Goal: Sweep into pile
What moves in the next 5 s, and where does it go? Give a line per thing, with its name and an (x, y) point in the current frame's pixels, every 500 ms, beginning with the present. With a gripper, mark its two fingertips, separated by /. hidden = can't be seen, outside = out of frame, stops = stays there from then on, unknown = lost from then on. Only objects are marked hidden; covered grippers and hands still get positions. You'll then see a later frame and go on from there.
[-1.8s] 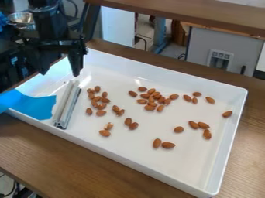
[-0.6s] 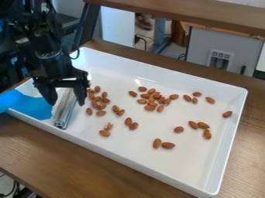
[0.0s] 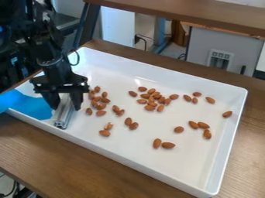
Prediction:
silver metal bar: (67, 105) (73, 105) (100, 105) (136, 105) (177, 106) (205, 95) (165, 63) (104, 64) (77, 85) (88, 103) (104, 112)
brown almonds: (147, 109) (148, 109) (152, 109) (166, 110) (187, 111) (205, 113) (202, 112) stops
black robot gripper: (55, 109)/(77, 110) (64, 109)/(82, 111) (92, 111)/(108, 112) (128, 111)/(144, 110) (169, 112)/(186, 109) (196, 102)/(214, 97) (157, 72)/(175, 68) (97, 72)/(115, 70) (70, 91)/(87, 92) (80, 107)/(97, 110) (95, 116)/(112, 118)

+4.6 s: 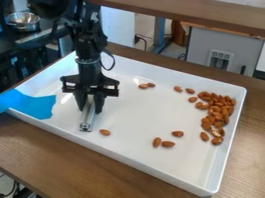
silver metal bar: (90, 107) (107, 113) (130, 123) (163, 135) (202, 131) (168, 86) (108, 54) (99, 69) (91, 84) (100, 89) (120, 91)
brown almonds: (202, 112) (203, 113) (204, 114) (208, 117) (213, 118) stops
black robot gripper: (82, 111)/(99, 113) (99, 117)/(116, 119) (121, 127)/(139, 129) (154, 139)/(173, 141) (191, 136)/(210, 135) (160, 95)/(179, 92) (99, 61)/(118, 60) (91, 74)/(109, 75) (83, 88)/(99, 90) (92, 93)/(107, 95) (113, 94)/(128, 97)

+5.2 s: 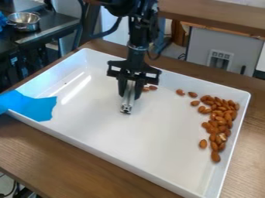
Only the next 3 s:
silver metal bar: (130, 93) (147, 98) (192, 110) (180, 90) (114, 64) (71, 80) (53, 92)
brown almonds: (211, 118) (213, 119) (219, 122) stops
black robot gripper: (122, 96)/(137, 99) (139, 101)/(154, 104) (183, 114)/(200, 116) (171, 95)/(189, 97) (106, 70)/(124, 72) (63, 85)/(81, 86) (45, 97)/(62, 99)

